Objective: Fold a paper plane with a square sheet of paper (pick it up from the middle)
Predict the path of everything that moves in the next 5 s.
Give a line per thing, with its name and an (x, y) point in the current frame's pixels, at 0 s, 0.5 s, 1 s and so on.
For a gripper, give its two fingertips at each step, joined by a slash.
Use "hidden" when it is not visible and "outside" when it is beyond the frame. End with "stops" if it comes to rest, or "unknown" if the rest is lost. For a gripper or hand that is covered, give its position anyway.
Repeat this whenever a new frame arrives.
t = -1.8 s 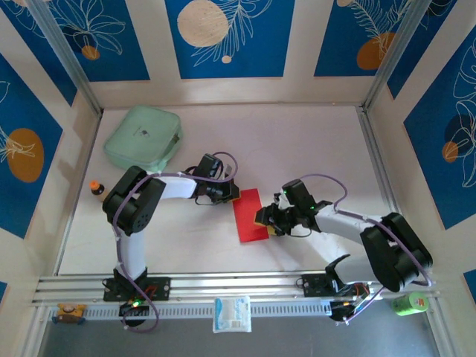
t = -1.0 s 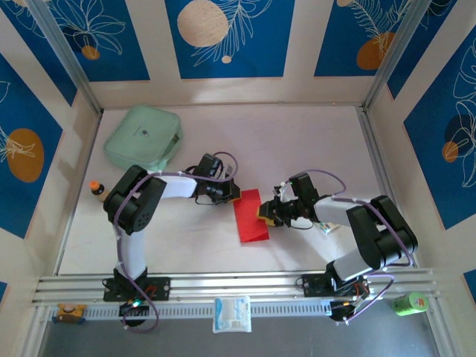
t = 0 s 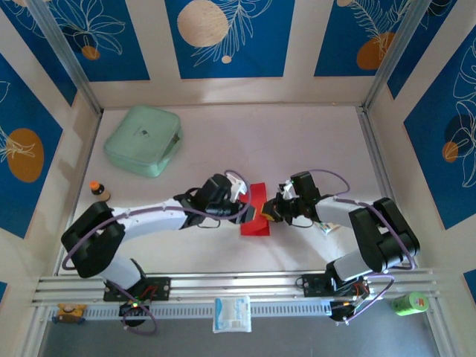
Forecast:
robot's left gripper: (245, 209)/(254, 213) (256, 222)/(266, 236) (256, 222)/(265, 237) (258, 224)/(262, 229) (260, 223)/(260, 224) (264, 222)/(264, 222) (265, 220)/(265, 221) (257, 220)/(257, 220) (251, 220)/(252, 220) (248, 220)/(249, 220) (247, 222)/(247, 222)
robot's right gripper: (261, 212)/(262, 213) (260, 212)/(261, 213) (261, 212)/(262, 213) (261, 212)/(262, 213) (270, 206)/(274, 210) (280, 212)/(282, 214) (271, 223)/(271, 223) (272, 227)/(272, 227) stops

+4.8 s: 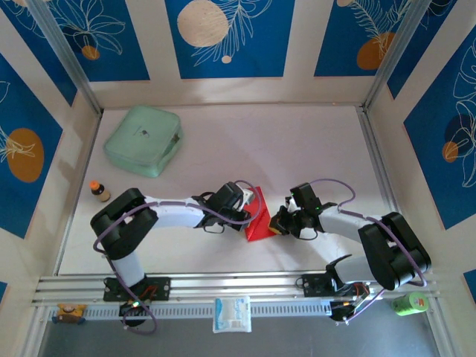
robot's right gripper: (271, 227)/(271, 227) (270, 227)/(270, 227) (265, 231)/(265, 231) (265, 231)/(265, 231) (265, 231)/(265, 231) (265, 230)/(265, 231) (262, 222)/(263, 222) (261, 220)/(261, 220) (265, 228)/(265, 229) stops

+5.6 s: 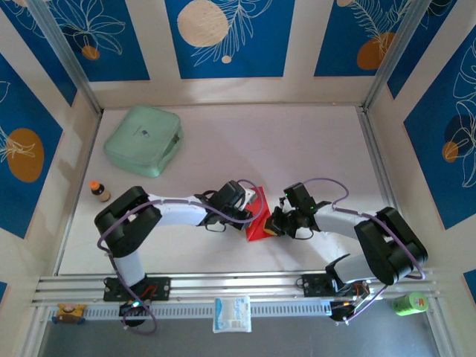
robot's right gripper: (266, 228)/(266, 229) (266, 228)/(266, 229) (266, 228)/(267, 228) (266, 228)/(267, 228) (260, 219)/(260, 219) (255, 219)/(255, 219) (258, 223)/(258, 223) (261, 217)/(261, 217) (266, 211)/(266, 211) (272, 211)/(272, 211) (261, 216)/(261, 216)

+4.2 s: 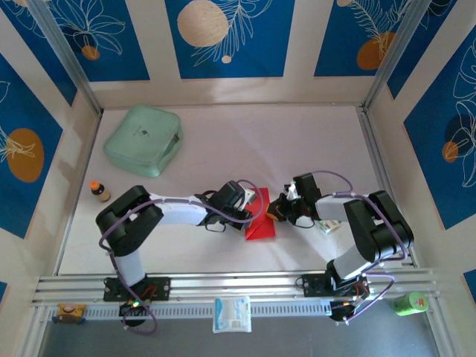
robot's left gripper: (248, 221)/(249, 221) (248, 220)/(249, 221) (248, 220)/(249, 221) (244, 218)/(249, 220) (255, 218)/(255, 218) (257, 229)/(258, 229) (254, 233)/(254, 233) (250, 237)/(250, 237) (243, 239)/(244, 239) (250, 232)/(250, 232) (249, 232)/(250, 232)
robot's right gripper: (268, 213)/(268, 213) (270, 209)/(270, 210) (259, 217)/(259, 218) (260, 219)/(260, 219) (260, 219)/(260, 219) (260, 219)/(260, 219) (259, 219)/(260, 219) (259, 219)/(259, 219) (259, 219)/(259, 219) (259, 218)/(259, 218) (254, 224)/(254, 224)

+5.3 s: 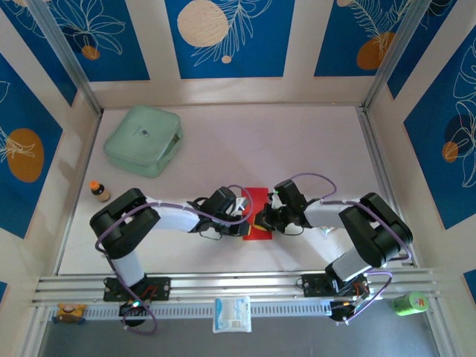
robot's left gripper: (248, 232)/(248, 232) (248, 232)/(248, 232) (247, 232)/(247, 232) (247, 232)/(247, 232) (255, 229)/(255, 229) (249, 233)/(250, 233) (238, 241)/(239, 241) (245, 208)/(247, 208) (246, 217)/(248, 217) (244, 221)/(245, 221) (244, 221)/(245, 221)
robot's right gripper: (256, 223)/(256, 224) (271, 212)/(271, 212) (264, 206)/(264, 207) (263, 216)/(263, 216) (263, 216)/(263, 216) (263, 217)/(263, 217) (263, 216)/(263, 216) (263, 209)/(268, 211) (267, 228)/(273, 233) (265, 232)/(272, 237) (258, 226)/(267, 232)

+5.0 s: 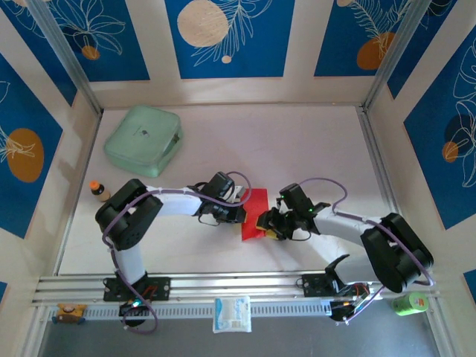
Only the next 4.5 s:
red sheet of paper: (254, 214) (255, 214) (255, 214) (256, 211) (261, 201) (254, 205) (248, 208) (246, 213) stops
robot's left gripper: (244, 221)/(245, 221) (245, 221)/(245, 221) (245, 221)/(245, 221) (244, 221)/(247, 221) (225, 199)/(233, 200) (189, 195)/(199, 195) (170, 198)/(181, 197) (188, 206)/(199, 205) (218, 212)/(228, 211) (226, 218)/(235, 216)
robot's right gripper: (258, 226)/(267, 232) (261, 212)/(268, 218) (262, 212)/(266, 215) (265, 213)/(265, 213) (271, 197)/(271, 197) (285, 192)/(286, 192) (240, 208)/(242, 208) (244, 206)/(250, 207) (254, 209)/(254, 209) (255, 214)/(256, 215)

